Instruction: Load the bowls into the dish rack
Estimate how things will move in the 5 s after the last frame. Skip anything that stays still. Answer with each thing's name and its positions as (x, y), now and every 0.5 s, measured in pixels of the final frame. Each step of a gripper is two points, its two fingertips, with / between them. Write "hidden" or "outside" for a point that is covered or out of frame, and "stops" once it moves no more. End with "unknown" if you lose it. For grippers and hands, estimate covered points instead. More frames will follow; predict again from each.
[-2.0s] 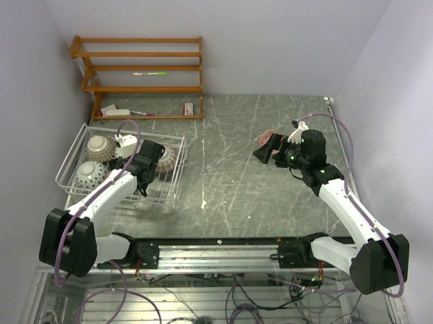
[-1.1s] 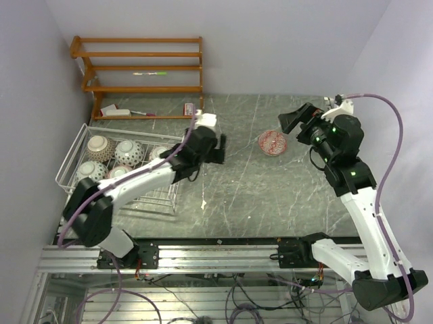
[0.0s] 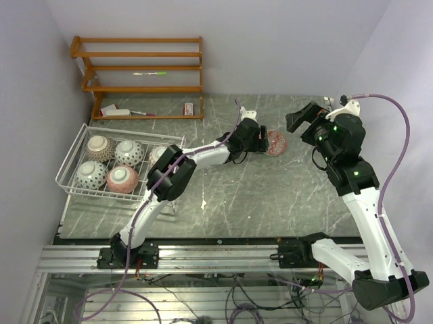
bowl with red patterned inside and pale outside: (272, 142) (273, 147) (258, 156) (227, 174) (211, 183) (207, 188) (205, 189) (205, 189) (205, 189) (210, 163) (167, 152)
robot's left gripper: (254, 144)/(270, 145) (262, 148)/(263, 148) (247, 153)/(247, 153) (210, 173)/(210, 173) (196, 182)/(196, 182) (191, 185)/(196, 187) (189, 176)/(202, 180) (210, 196)/(219, 202) (217, 196)/(217, 196) (223, 170)/(223, 170) (172, 147)/(172, 147)
robot's right gripper: (288, 115)/(310, 125) (288, 116)/(310, 126) (287, 120)/(309, 130) (280, 129)/(302, 138) (281, 131)/(302, 140) (280, 136)/(302, 144) (279, 136)/(301, 144) (279, 137)/(300, 145) stops

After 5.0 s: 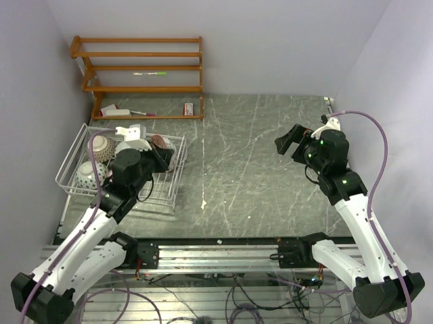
bowl with red patterned inside and pale outside: (163, 151) (162, 166) (163, 176) (164, 176) (163, 172) (161, 170) (157, 171) (153, 172) (151, 175) stops
robot's left gripper: (171, 149)/(171, 149) (168, 161)/(168, 161) (168, 169)/(168, 169) (163, 169)/(163, 169) (161, 166)/(161, 166) (158, 166)/(158, 166) (150, 168)/(152, 167) (143, 171)/(145, 168) (133, 176)/(135, 173) (134, 177)/(136, 174) (125, 182)/(137, 168)
robot's right gripper: (277, 140)/(298, 147) (277, 141)/(298, 148) (274, 142)/(296, 148) (271, 142)/(293, 149) (270, 143)/(291, 150) (268, 142)/(289, 149) (267, 143)/(288, 149) (266, 143)/(287, 149) (264, 143)/(284, 149) stops

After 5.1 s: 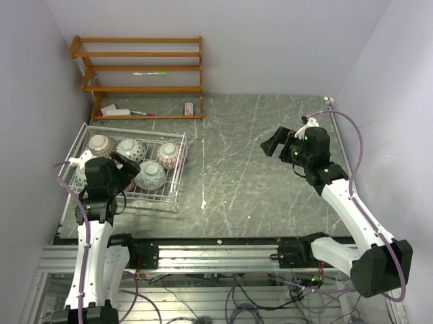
bowl with red patterned inside and pale outside: (150, 176) (150, 176) (150, 176) hidden hidden hidden hidden hidden (157, 179) stops
robot's left gripper: (122, 180)/(137, 164) (134, 168)/(154, 157) (141, 168)/(164, 160) (141, 168)/(164, 160) (141, 170)/(162, 164) (142, 170)/(159, 165) (143, 170)/(156, 166) (145, 169)/(157, 165) (148, 172)/(161, 167) (144, 172)/(166, 164) (143, 161)/(166, 153)

